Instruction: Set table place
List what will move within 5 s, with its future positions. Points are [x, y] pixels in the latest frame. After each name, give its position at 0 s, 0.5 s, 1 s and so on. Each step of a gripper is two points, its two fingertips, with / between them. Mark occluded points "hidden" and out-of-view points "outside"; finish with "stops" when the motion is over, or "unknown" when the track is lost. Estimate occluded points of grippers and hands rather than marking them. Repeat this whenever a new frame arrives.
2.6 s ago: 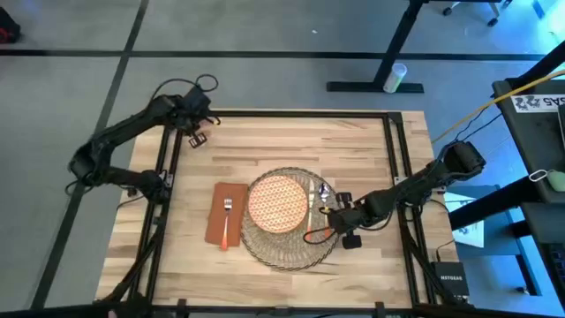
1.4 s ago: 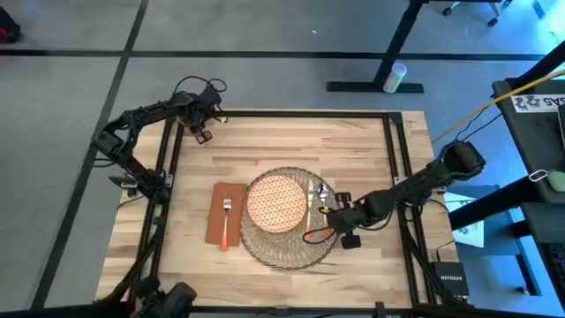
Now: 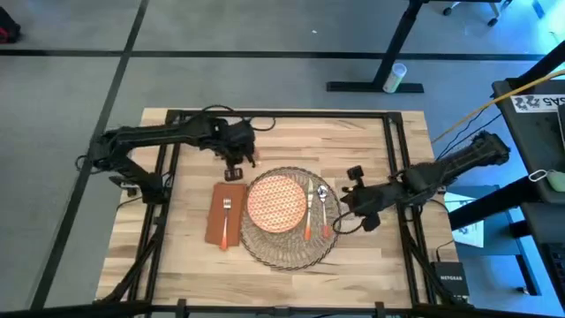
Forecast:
red-orange cup: [252, 153] [276, 147] [279, 140] hidden hidden hidden hidden [270, 150] stops
left gripper: [253, 167]/[252, 149] [288, 157]/[277, 144] [297, 149]/[282, 139] [298, 155]/[281, 143] [299, 160]/[281, 148] [298, 166]/[279, 153] [299, 167]/[280, 154] [300, 157]/[284, 147] [293, 138]/[287, 130] [298, 131]/[297, 126] [312, 133]/[312, 129]
right gripper: [341, 201]/[340, 198] [342, 193]/[341, 189] [339, 185]/[339, 182] [339, 186]/[339, 183] [340, 187]/[340, 184] [340, 187]/[340, 184] [340, 187]/[340, 184] [340, 187]/[340, 184] [334, 179]/[333, 176] [331, 175]/[330, 173] [330, 174]/[329, 172]

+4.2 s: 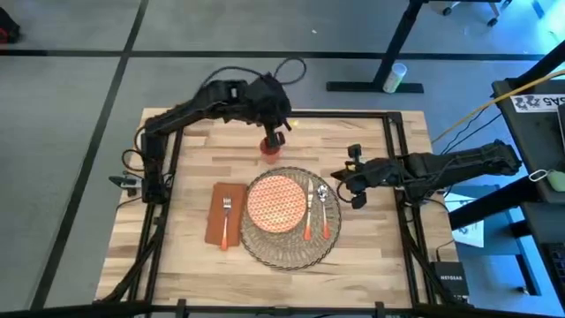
red-orange cup: [270, 150] [270, 150] [270, 150] [270, 150] [270, 150] [270, 150] [270, 150] [270, 150] [274, 149] [279, 148] [284, 146]
left gripper: [290, 130]/[288, 124] [304, 132]/[303, 127] [318, 133]/[318, 131] [291, 142]/[291, 139] [260, 158]/[261, 155] [241, 176]/[242, 172] [231, 182]/[233, 180] stops
right gripper: [331, 176]/[330, 173] [330, 175]/[330, 172] [329, 174]/[329, 171] [329, 173]/[328, 170] [324, 171]/[323, 168] [313, 168]/[312, 161] [299, 160]/[298, 149] [281, 155]/[281, 144] [279, 155]/[280, 143] [281, 155]/[283, 143] [283, 155]/[285, 142]

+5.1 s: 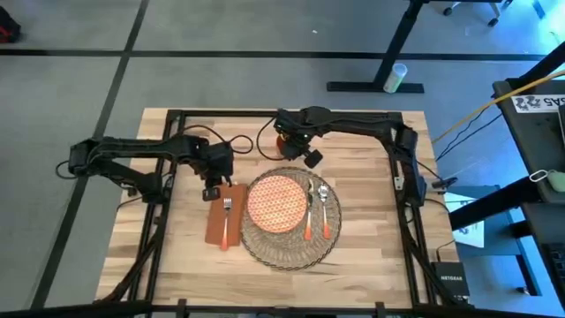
red-orange cup: [285, 146] [303, 148] [321, 149] [326, 163] stops
left gripper: [230, 186]/[231, 184] [225, 185]/[226, 182] [220, 184]/[222, 181] [220, 184]/[222, 181] [220, 184]/[222, 181] [220, 184]/[222, 181] [220, 184]/[222, 181] [229, 181]/[230, 178] [242, 178]/[242, 175] stops
right gripper: [283, 155]/[286, 142] [299, 157]/[302, 144] [315, 158]/[319, 145] [320, 165]/[325, 155] [319, 169]/[325, 159] [319, 170]/[325, 159] [319, 170]/[325, 160] [320, 164]/[325, 153] [330, 155]/[330, 140] [339, 153]/[337, 139] [340, 162]/[339, 159]

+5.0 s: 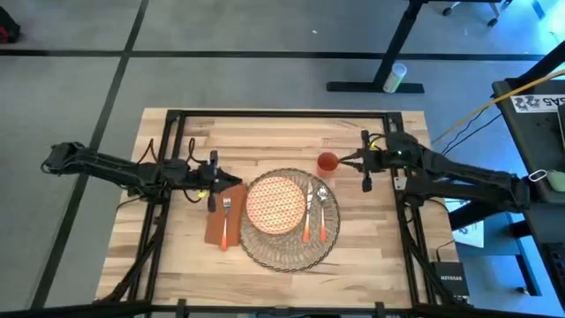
left gripper: [242, 182]/[242, 179] [233, 178]/[233, 176] [219, 180]/[219, 178] [220, 182]/[220, 179] [224, 182]/[224, 179] [225, 183]/[225, 180] [225, 184]/[225, 181] [225, 186]/[225, 183] [226, 188]/[226, 186] [226, 191]/[226, 188] [226, 186]/[226, 183]
right gripper: [340, 162]/[339, 159] [343, 156]/[343, 155] [352, 153]/[352, 151] [354, 148]/[354, 146] [346, 163]/[346, 161] [342, 158]/[342, 157] [349, 151]/[349, 150] [354, 147]/[354, 145] [358, 144]/[358, 142] [361, 140]/[362, 138] [351, 156]/[351, 154]

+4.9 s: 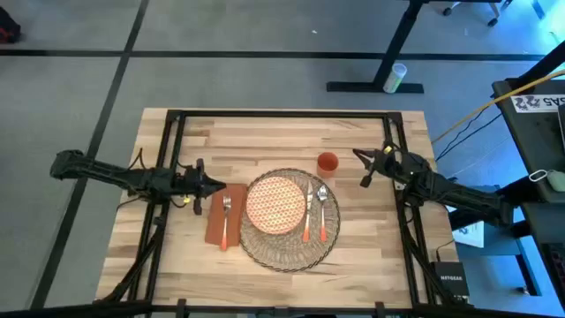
left gripper: [226, 186]/[226, 184] [226, 185]/[226, 182] [226, 189]/[226, 186] [225, 183]/[225, 180] [220, 181]/[220, 178] [219, 180]/[219, 177] [219, 172]/[219, 169] stops
right gripper: [353, 151]/[353, 148] [346, 171]/[346, 168] [346, 171]/[346, 169] [346, 168]/[346, 166] [346, 169]/[346, 166] [347, 167]/[347, 164] [349, 159]/[349, 156] stops

